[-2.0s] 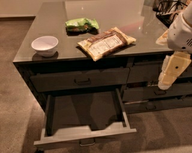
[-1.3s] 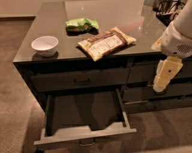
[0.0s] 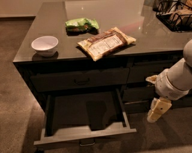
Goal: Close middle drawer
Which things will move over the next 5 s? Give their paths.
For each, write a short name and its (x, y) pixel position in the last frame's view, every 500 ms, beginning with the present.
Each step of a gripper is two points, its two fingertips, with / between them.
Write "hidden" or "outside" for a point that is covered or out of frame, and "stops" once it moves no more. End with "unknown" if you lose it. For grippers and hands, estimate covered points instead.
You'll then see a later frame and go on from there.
dark gray drawer: (85, 119) (85, 119) (85, 119) (85, 119) (85, 119) (85, 119) (85, 119) (85, 119) (85, 117) (85, 114) (84, 111)
robot gripper: (146, 79)/(151, 121) (130, 93)/(136, 133) (119, 105)/(127, 143) (118, 106)/(125, 144) (112, 111)/(121, 147) (105, 118)/(114, 152) (100, 123)/(107, 150) (98, 122)/(105, 146) (98, 118)/(104, 141) (98, 112)/(102, 134) (96, 106)/(100, 126)

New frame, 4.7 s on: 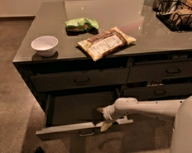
dark gray drawer: (85, 113) (84, 110) (84, 108) (84, 105) (84, 105) stops
robot gripper: (97, 109)/(101, 131) (96, 104)/(99, 124) (95, 101)/(98, 119) (95, 99)/(97, 115) (97, 99)/(100, 120) (101, 118)/(102, 125) (102, 126)/(102, 128) (101, 126)/(101, 128) (99, 124)/(99, 126) (97, 121)/(97, 124) (95, 119)/(95, 121)

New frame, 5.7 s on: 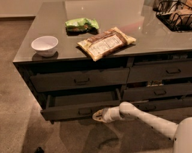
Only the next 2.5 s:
dark gray drawer: (83, 103) (83, 101) (83, 99) stops
robot gripper: (93, 116)/(93, 118) (91, 112)/(92, 114) (91, 110)/(92, 112) (91, 105)/(92, 107) (92, 104)/(92, 106) (93, 105)/(93, 107)

